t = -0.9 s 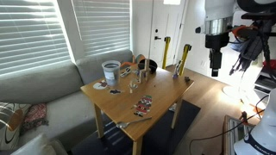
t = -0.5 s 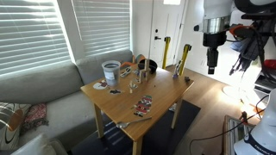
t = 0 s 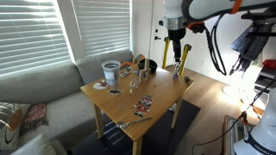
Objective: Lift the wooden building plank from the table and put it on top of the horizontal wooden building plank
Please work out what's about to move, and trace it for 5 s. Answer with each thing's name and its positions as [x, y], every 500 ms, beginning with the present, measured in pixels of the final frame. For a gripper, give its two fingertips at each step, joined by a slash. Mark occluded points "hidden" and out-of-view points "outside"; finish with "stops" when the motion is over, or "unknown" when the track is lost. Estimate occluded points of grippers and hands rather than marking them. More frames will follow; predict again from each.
light wooden building plank: [131, 87] [131, 87] [131, 87] [131, 87] [131, 87] [131, 87] [133, 87] [140, 76] [150, 64] [152, 57] [148, 58]
light wooden building plank: [147, 65] [147, 65] [147, 65] [147, 65] [147, 65] hidden [149, 87] stops
gripper: [177, 51]/[178, 61] [154, 58]/[158, 67] [140, 58]/[142, 68] [130, 73]/[131, 83] [130, 79]/[130, 88] [130, 84]/[129, 89] [131, 84]/[130, 87] [139, 71]/[138, 74] [147, 64]/[145, 67] [152, 53]/[150, 54] [147, 56]/[144, 57]

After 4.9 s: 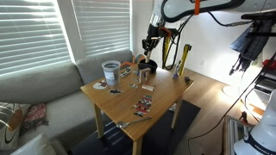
light wooden building plank: [148, 56] [146, 62] [146, 63] [147, 64] [148, 62] [149, 62] [148, 63] [147, 63] [147, 64] stops
gripper: [149, 54]/[146, 55] [146, 60]/[143, 61] [146, 61]/[143, 61] [148, 61]/[145, 62] [149, 60]/[146, 60] [150, 60]/[146, 60] [149, 60]/[145, 60] [148, 61]/[145, 61] [148, 61]/[144, 61] [147, 61]/[143, 62] [148, 61]/[142, 62]

